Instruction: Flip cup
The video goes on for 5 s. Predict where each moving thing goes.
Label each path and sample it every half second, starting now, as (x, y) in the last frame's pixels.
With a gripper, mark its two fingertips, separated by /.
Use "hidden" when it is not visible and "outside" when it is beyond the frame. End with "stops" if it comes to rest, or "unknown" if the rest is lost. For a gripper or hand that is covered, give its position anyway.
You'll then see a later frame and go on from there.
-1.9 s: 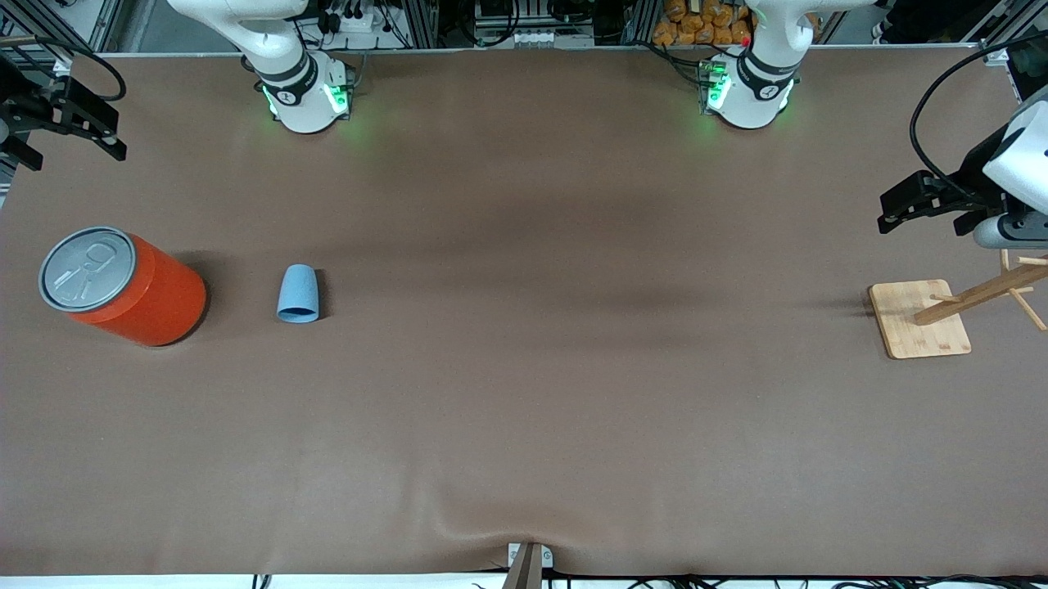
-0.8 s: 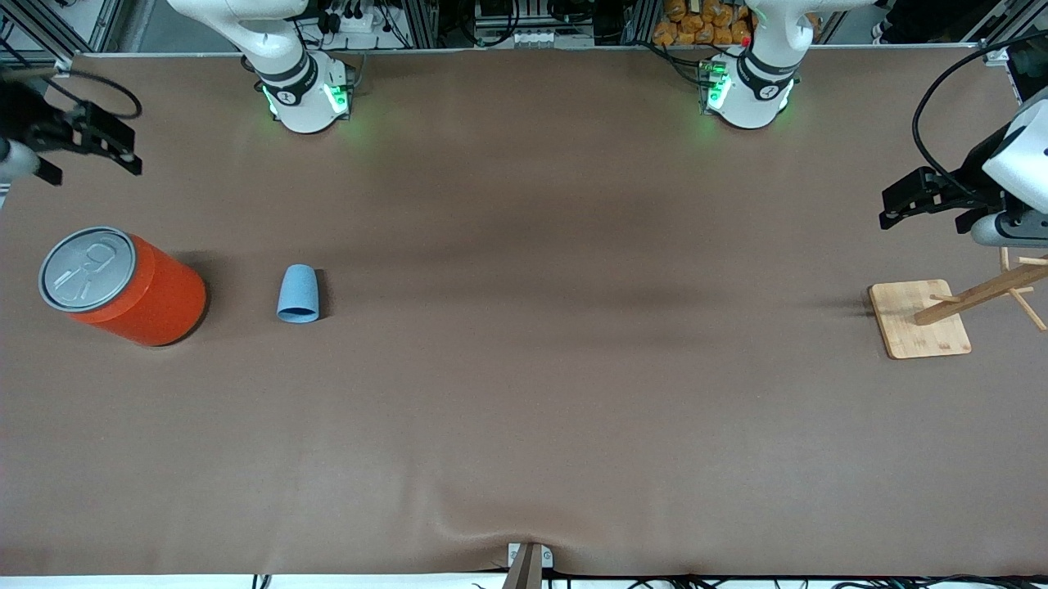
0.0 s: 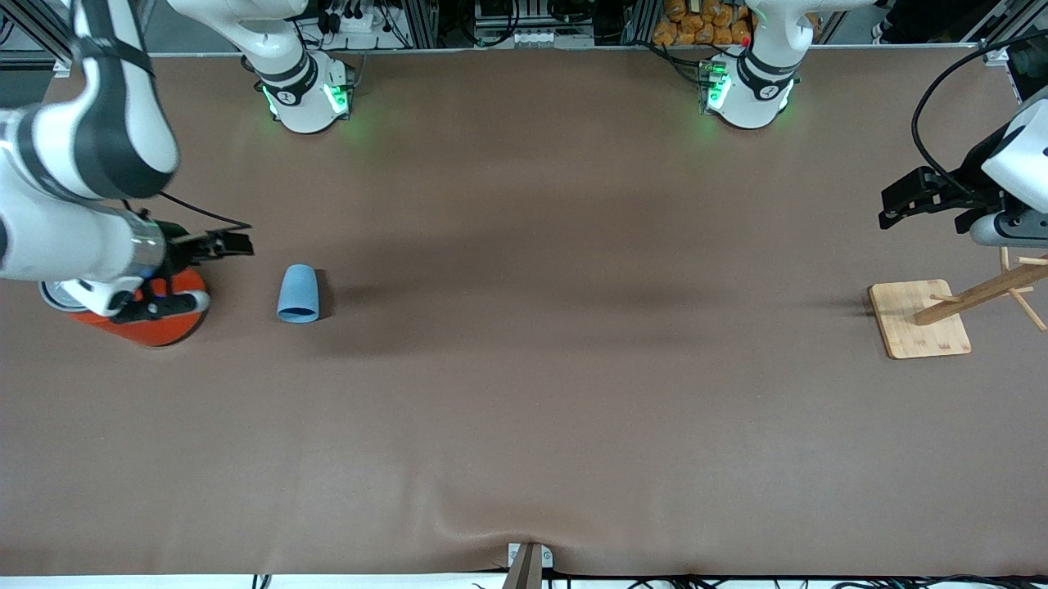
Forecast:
light blue cup: (298, 294) (298, 294) (298, 294) (298, 294) (317, 308) (377, 312) (457, 300) (537, 289) (563, 288) stops
robot's left gripper: (884, 224)/(954, 227) (884, 224)/(954, 227) (884, 224)/(954, 227) (884, 224)/(954, 227) (884, 224)/(954, 227) (918, 235)/(985, 233) (923, 236)/(990, 232) (908, 243)/(974, 241) (894, 267)/(953, 263) (870, 291)/(925, 284) (824, 306)/(879, 297)
robot's right gripper: (197, 257)/(247, 248) (255, 271)/(298, 264) (267, 282)/(308, 274) (275, 297)/(315, 288) (288, 304)/(321, 294) (377, 332)/(413, 313) (523, 337)/(548, 305) (563, 313)/(569, 281) stops

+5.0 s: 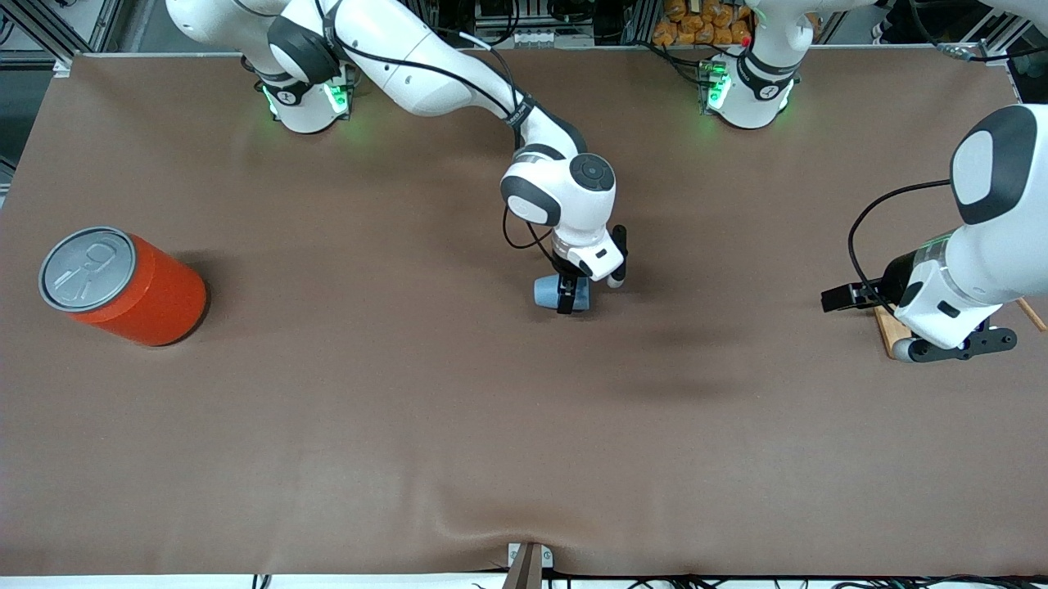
light blue cup: (562, 293) (562, 293) (562, 293) (562, 293) (562, 293) (562, 293) (606, 311) (669, 331) (718, 341) stops
robot's left gripper: (827, 306)/(883, 297) (721, 302)/(767, 298) (652, 297)/(688, 293) (573, 296)/(603, 286) (557, 294)/(587, 285) (553, 294)/(571, 289) (568, 298)/(572, 297) (667, 347)/(669, 345) (695, 352)/(697, 351) (697, 370)/(720, 351) (772, 326)/(819, 299)
robot's right gripper: (561, 312)/(564, 276) (559, 310)/(563, 273) (546, 280)/(556, 240) (413, 336)/(449, 292) (191, 377)/(258, 341) (76, 304)/(147, 290) (84, 221)/(150, 225) (109, 185)/(172, 190) (90, 180)/(153, 186) (63, 178)/(127, 184) (68, 179)/(131, 184)

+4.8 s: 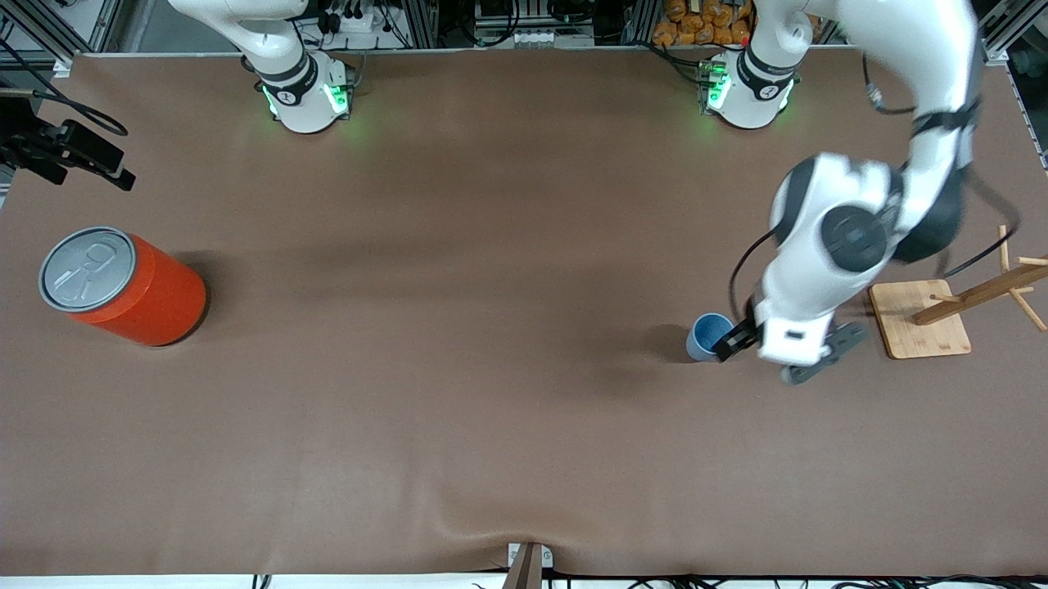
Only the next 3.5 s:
robot's left gripper: (725, 353)/(766, 324) (834, 300)/(886, 276) (890, 247)/(953, 237) (904, 213)/(974, 213) (884, 202)/(956, 206) (883, 208)/(954, 212) stops

